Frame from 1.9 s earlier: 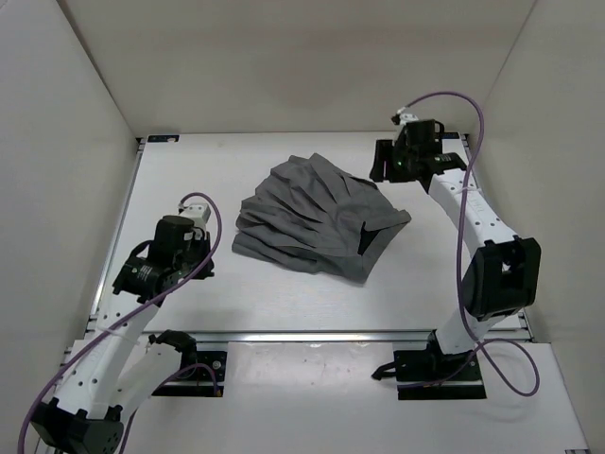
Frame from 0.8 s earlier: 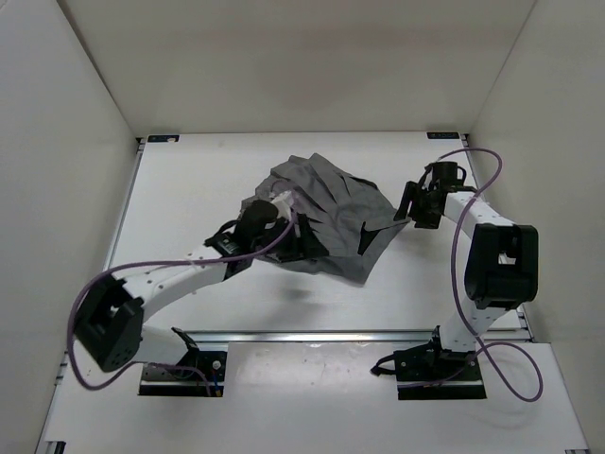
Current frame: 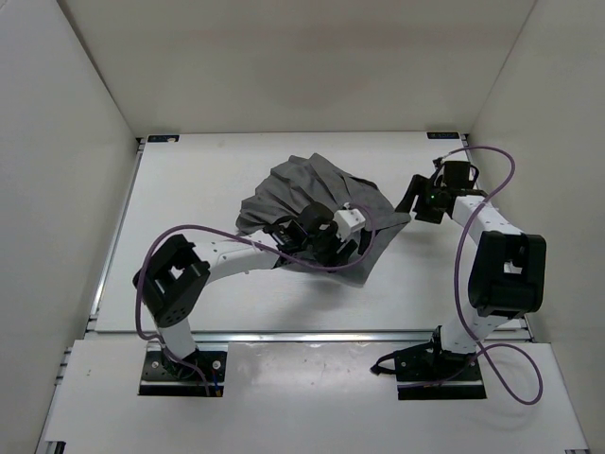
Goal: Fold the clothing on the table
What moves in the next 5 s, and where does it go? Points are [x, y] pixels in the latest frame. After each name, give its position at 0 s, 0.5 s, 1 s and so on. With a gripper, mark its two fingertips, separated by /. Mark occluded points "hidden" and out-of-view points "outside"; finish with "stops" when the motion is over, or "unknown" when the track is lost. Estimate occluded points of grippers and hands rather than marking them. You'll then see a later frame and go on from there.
grey pleated skirt: [316, 219] [319, 218] [310, 234] [308, 236] [308, 236] [304, 230] [294, 218] [295, 193] [297, 167] [298, 158] [297, 189]
robot's left gripper: [333, 243]/[347, 262] [352, 260]/[352, 260] [323, 245]/[323, 246] [311, 256]/[311, 256] [309, 257]/[309, 257] [307, 257]/[307, 257] [278, 212]/[278, 212] [228, 178]/[229, 179] [265, 151]/[265, 151] [267, 168]/[267, 168] [249, 229]/[266, 230]
robot's right gripper: [398, 209]/[413, 215] [399, 209]/[414, 215] [382, 222]/[399, 227] [377, 257]/[397, 259] [384, 261]/[405, 263] [383, 275]/[394, 275] [379, 232]/[381, 232] [398, 163]/[399, 162] [356, 141]/[357, 141] [368, 193]/[370, 194] [359, 262]/[361, 262]

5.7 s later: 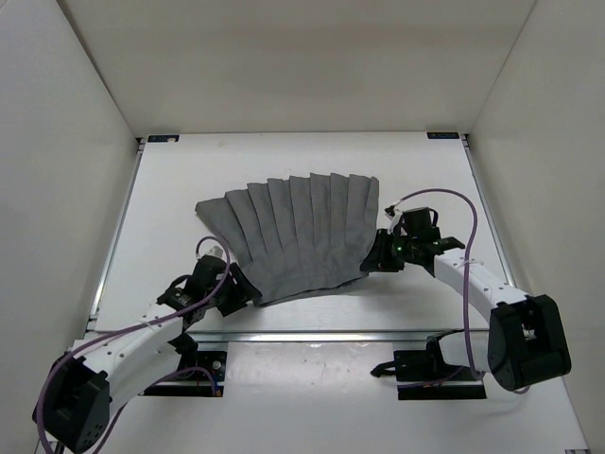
grey pleated skirt: [297, 235] [302, 241] [307, 247] [310, 238] [312, 209] [309, 133] [304, 222] [311, 238] [311, 240] [312, 238] [314, 232]
robot's left gripper: [245, 304]/[260, 293] [249, 294]/[249, 294] [244, 285]/[244, 285] [243, 236]/[243, 236] [248, 200]/[248, 200] [236, 106]/[236, 106] [250, 269]/[250, 269] [242, 274]/[242, 274] [247, 234]/[247, 234] [239, 221]/[248, 211] [238, 235]/[250, 226]
robot's right gripper: [362, 267]/[363, 268] [368, 277]/[370, 277] [378, 291]/[379, 291] [382, 240]/[384, 241] [372, 204]/[373, 205] [379, 115]/[380, 115] [370, 253]/[371, 253] [378, 285]/[379, 286] [377, 234]/[378, 234] [365, 205]/[370, 209] [384, 222]/[398, 231]

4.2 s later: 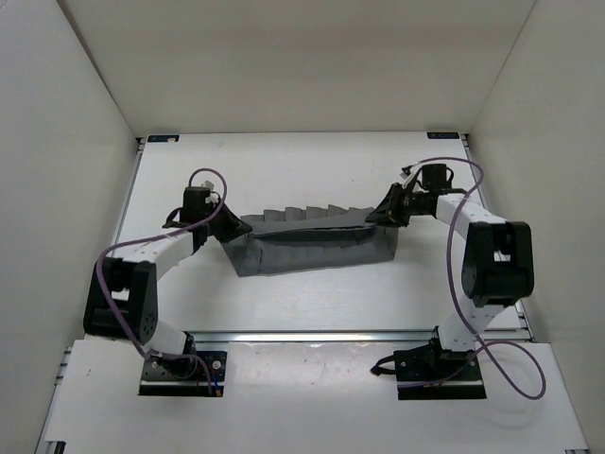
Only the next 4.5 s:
grey pleated skirt: [312, 240] [313, 235] [312, 230] [299, 228] [286, 226] [280, 228] [275, 232] [271, 236] stops
robot's left gripper: [248, 227]/[248, 227] [232, 210]/[242, 200] [235, 270]/[248, 260] [242, 262]/[242, 262] [245, 259]/[245, 259] [244, 262]/[244, 262] [244, 266]/[244, 266] [231, 268]/[241, 260] [218, 255]/[231, 246] [219, 269]/[244, 258]
robot's right gripper: [368, 220]/[369, 221] [373, 201]/[384, 208] [384, 248]/[400, 258] [386, 245]/[386, 245] [329, 185]/[329, 185] [264, 253]/[264, 253] [249, 255]/[249, 255] [246, 263]/[251, 260] [316, 201]/[324, 196] [321, 241]/[330, 237]

